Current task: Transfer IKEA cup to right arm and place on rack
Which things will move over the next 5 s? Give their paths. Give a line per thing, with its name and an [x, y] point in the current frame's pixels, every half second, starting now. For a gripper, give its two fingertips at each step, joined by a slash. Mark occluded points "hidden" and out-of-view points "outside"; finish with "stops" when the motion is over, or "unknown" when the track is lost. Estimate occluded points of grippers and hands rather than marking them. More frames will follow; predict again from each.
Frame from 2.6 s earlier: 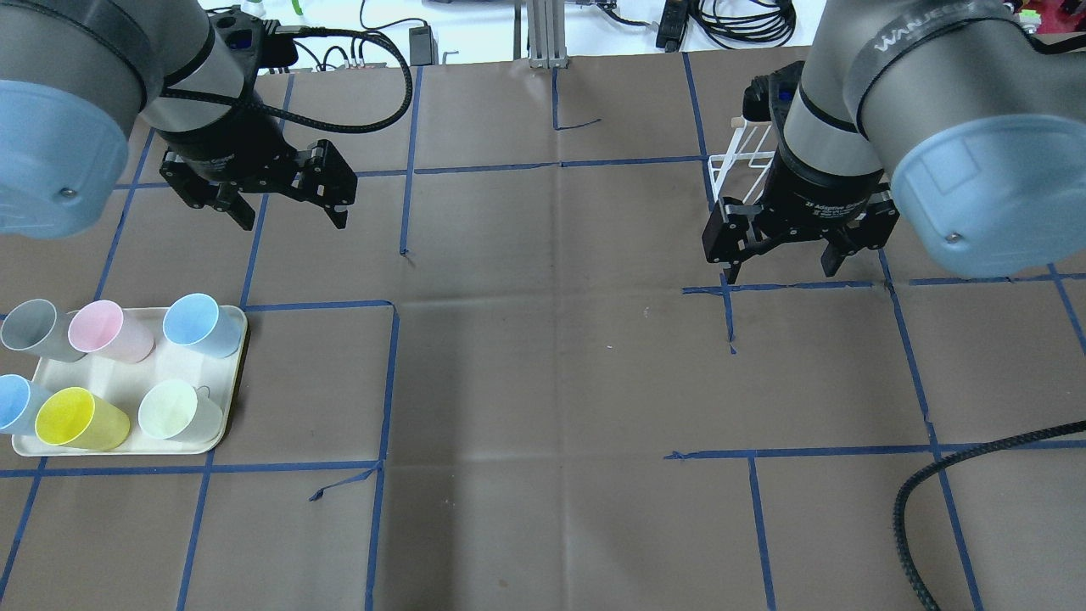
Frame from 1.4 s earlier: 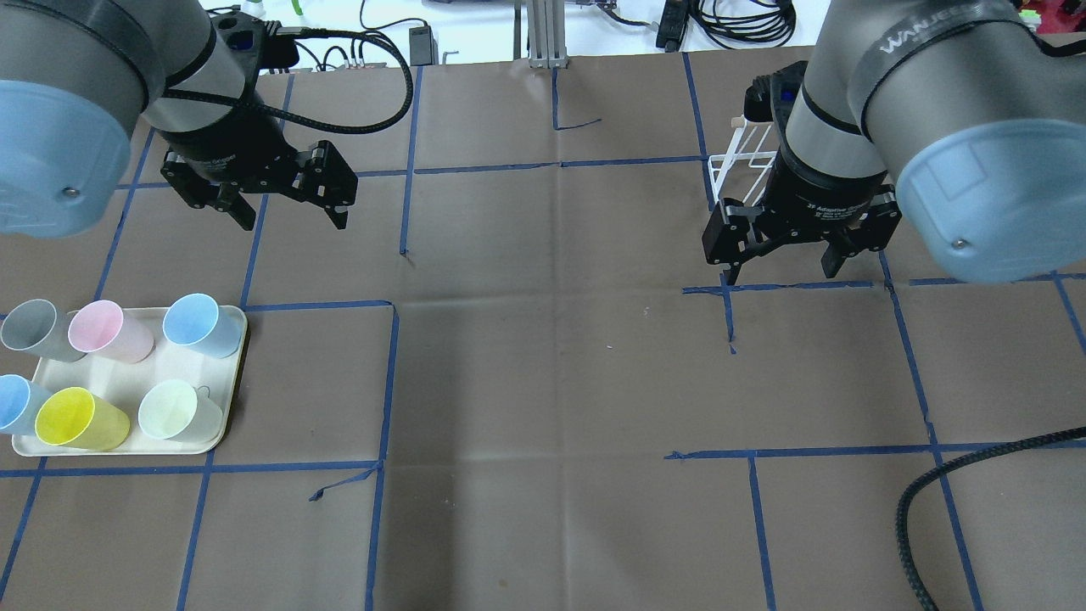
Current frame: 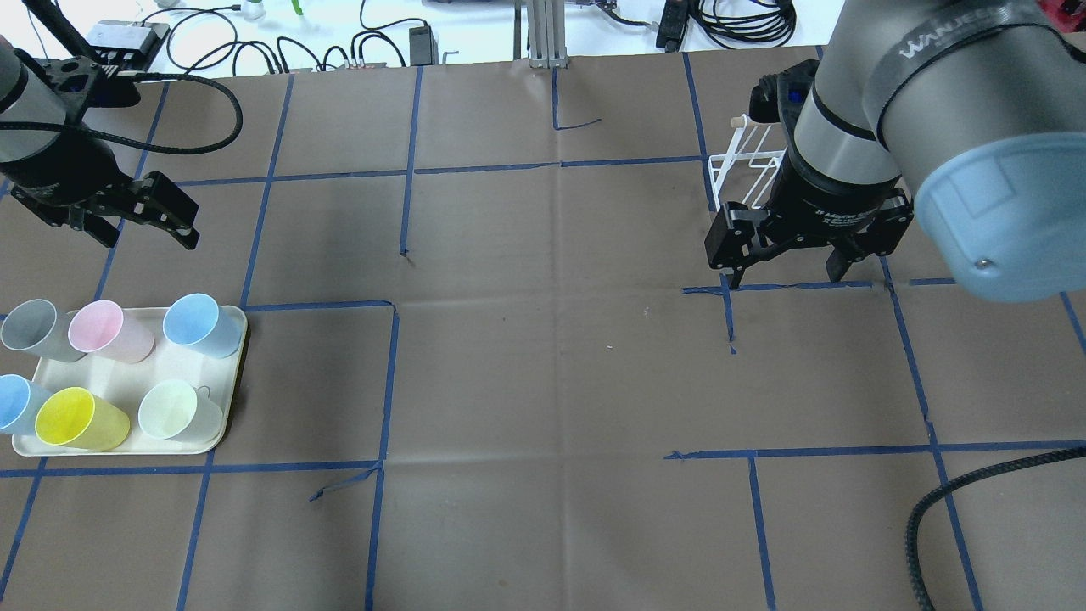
light blue cup: [202, 326] [202, 326] [202, 326] [202, 326] [202, 326] [202, 326] [201, 330] [169, 331] [105, 270] [69, 216] [129, 179]
robot's left gripper: [118, 242]/[193, 243] [134, 271]/[203, 272] [167, 300]/[230, 299] [187, 317]/[248, 316] [194, 326]/[254, 326] [202, 329]/[249, 329] [216, 331]/[227, 331] [189, 331]/[191, 331] [131, 268]/[133, 268] [81, 204]/[83, 204] [155, 165]/[157, 165]
robot's right gripper: [734, 282]/[826, 276] [724, 283]/[815, 279] [723, 285]/[814, 281] [722, 286]/[813, 282] [722, 286]/[813, 282] [722, 284]/[812, 280] [722, 283]/[813, 279] [713, 281]/[803, 279] [673, 259]/[758, 267] [618, 213]/[693, 237] [566, 164]/[625, 213]

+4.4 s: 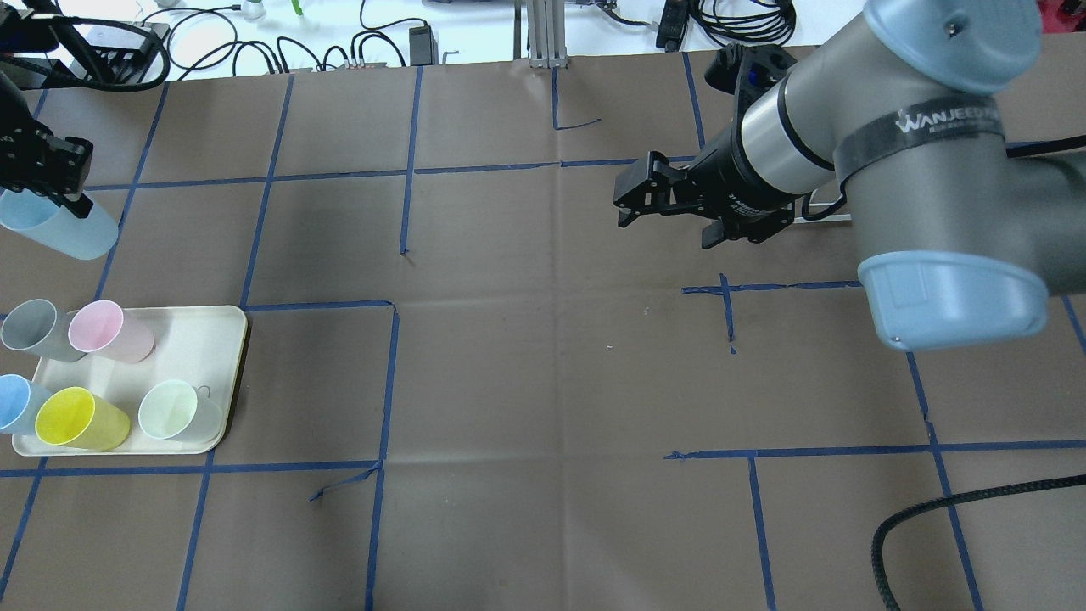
light blue cup: [59, 222] [118, 185] [206, 147] [322, 110] [424, 128] [476, 149] [494, 157] [515, 156] stops
robot's left gripper: [83, 213]/[85, 213] [138, 172]/[140, 172] [234, 138]/[236, 138] [338, 119]/[340, 120] [449, 155]/[450, 156] [491, 180]/[492, 181] [513, 185]/[515, 186] [528, 180]/[529, 181] stops
robot's right gripper: [626, 222]/[703, 243] [572, 173]/[634, 217] [564, 139]/[608, 203] [573, 126]/[607, 195] [584, 111]/[609, 180] [620, 100]/[642, 169] [624, 96]/[646, 166] [598, 116]/[619, 182] [585, 128]/[605, 193] [567, 122]/[588, 185] [540, 127]/[562, 189]

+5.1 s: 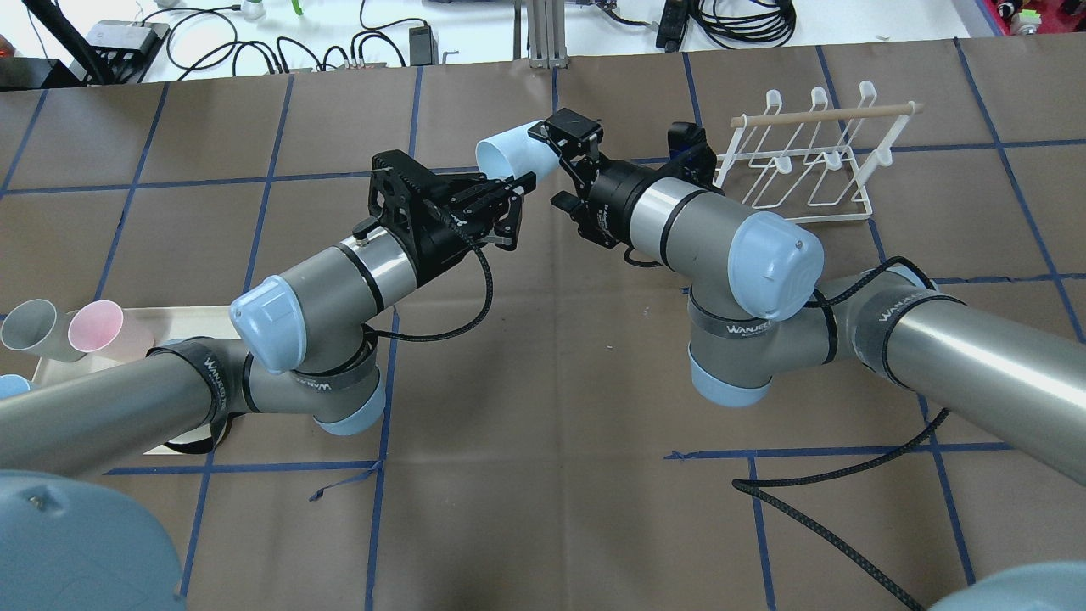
light blue cup: [519, 154] [519, 154] [519, 154] [519, 154] [519, 154] [519, 154] [519, 154] [520, 154] [522, 154] [558, 126] [593, 104]
robot's left gripper: [533, 175]/[534, 176] [533, 175]/[535, 176] [534, 175]/[535, 176] [533, 175]/[535, 176] [533, 175]/[535, 176] [533, 174]/[535, 175] [533, 173]/[535, 174] [523, 165]/[537, 173] [492, 157]/[545, 189] [420, 136]/[477, 156] [333, 136]/[394, 135]
robot's right gripper: [537, 131]/[557, 193] [532, 132]/[547, 197] [527, 122]/[543, 187] [526, 120]/[542, 185] [523, 119]/[539, 183] [517, 119]/[533, 180] [521, 122]/[532, 169] [521, 121]/[533, 168] [522, 118]/[533, 165] [552, 89]/[561, 138] [592, 66]/[603, 113]

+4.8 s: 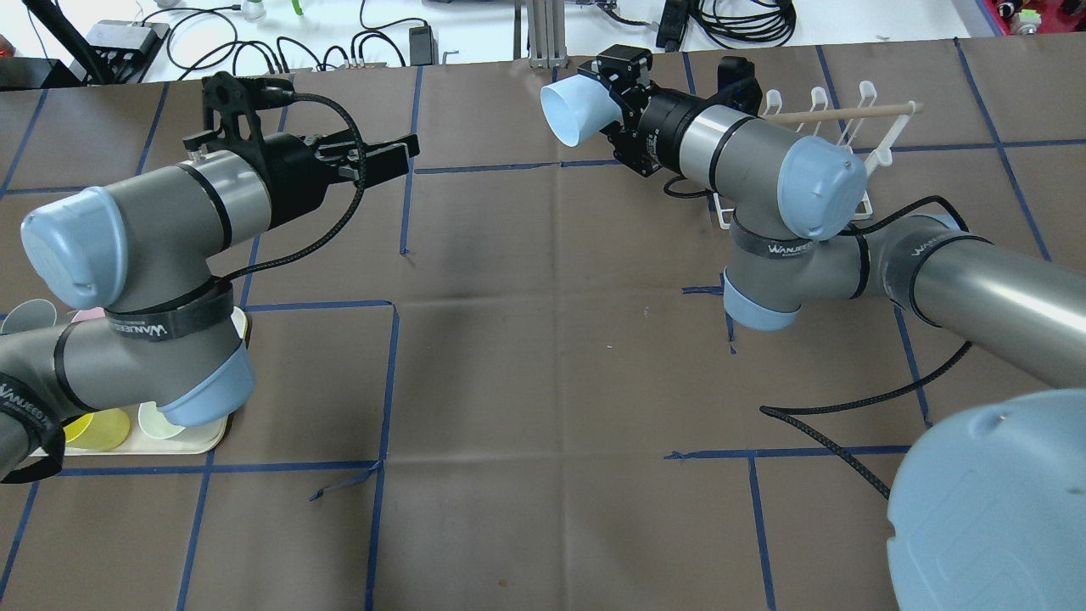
light blue cup: [582, 107] [620, 96] [674, 76] [738, 52] [781, 37] [804, 34] [800, 46] [791, 59] [782, 72] [773, 101] [767, 120]
robot's left gripper: [360, 136]/[418, 141] [300, 137]/[363, 125] [282, 186]/[356, 177] [261, 222]/[344, 215] [258, 235]/[341, 228] [219, 258]/[299, 254] [123, 321]/[200, 321] [99, 365]/[174, 364] [129, 391]/[201, 391] [159, 402]/[225, 401] [171, 412]/[233, 412]
robot's right gripper: [583, 70]/[591, 118] [616, 59]/[639, 95] [692, 30]/[731, 51] outside outside [786, 16]/[834, 20] [779, 33]/[826, 37] [771, 49]/[817, 53] [759, 62]/[814, 66] [753, 54]/[816, 59] [753, 4]/[822, 6]

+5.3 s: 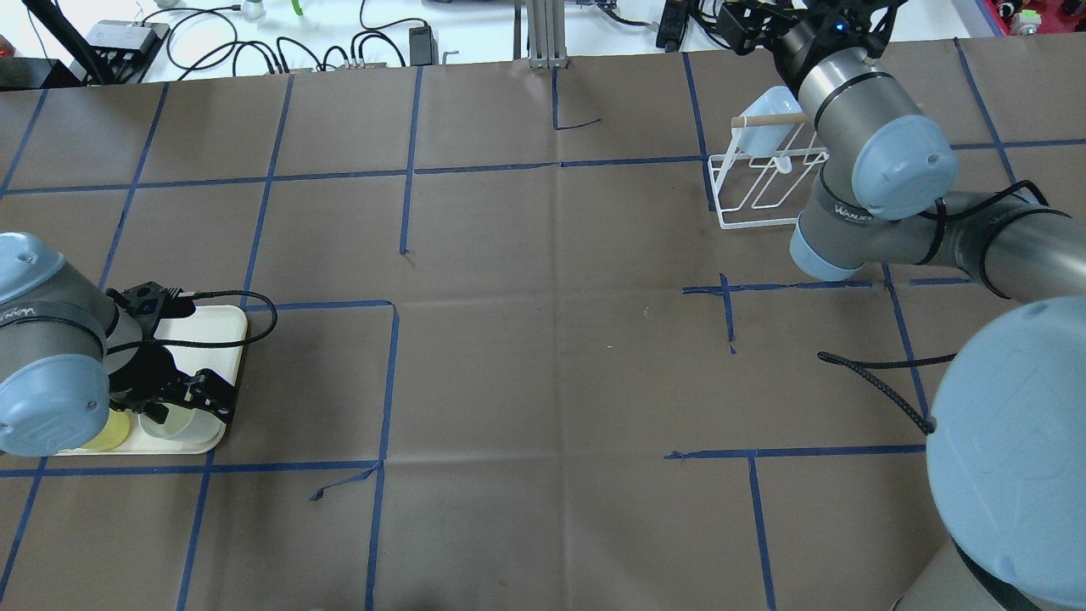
pale greenish-white cup: [180, 412] [180, 412] [171, 415] [169, 346] [171, 250] [172, 153] [214, 101] [275, 86] [348, 108] [419, 143] [469, 168]
robot's left gripper: [169, 417]/[230, 416] [179, 422]/[225, 421] [187, 417]/[189, 417] [125, 363]/[127, 363] [74, 243]/[77, 244] [152, 147]/[154, 147] [232, 106]/[234, 106] [309, 100]/[311, 101] [373, 133]/[375, 134] [450, 178]/[452, 180] [495, 200]/[496, 202]
robot's right gripper: outside outside outside outside/[676, 14] outside/[644, 44] outside/[631, 51] outside/[627, 56] outside/[626, 61] outside/[615, 68] [593, 14]/[600, 86] [557, 57]/[569, 124]

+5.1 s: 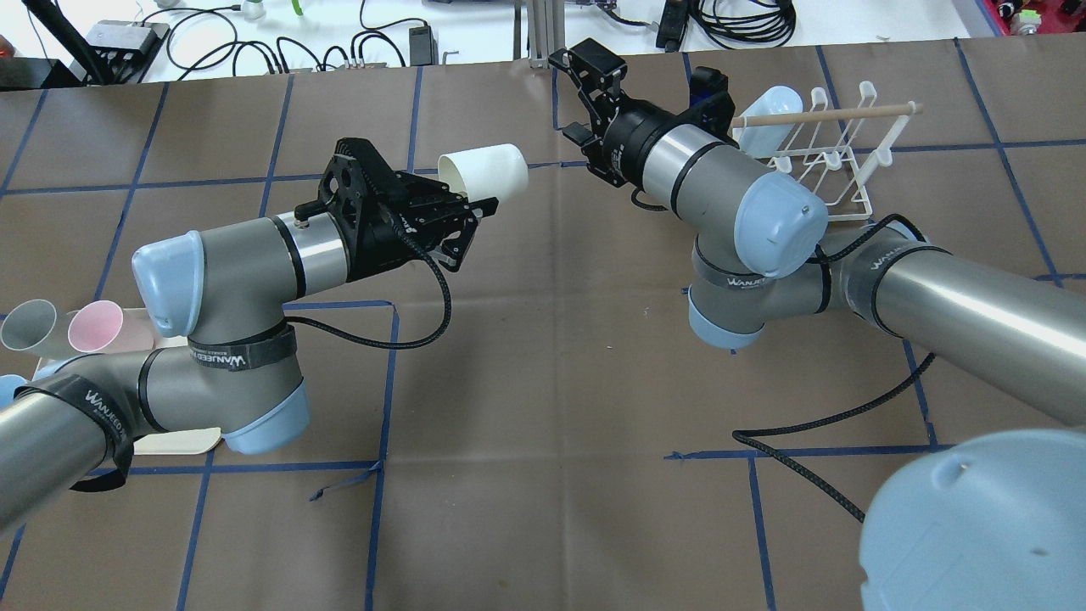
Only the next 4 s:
robot's right gripper: [555, 68]/[567, 134] [557, 108]/[566, 172] [543, 123]/[550, 188] [526, 132]/[533, 197] [507, 134]/[515, 199] [494, 130]/[502, 196] [482, 134]/[491, 198] [474, 142]/[483, 192] [472, 143]/[480, 191]

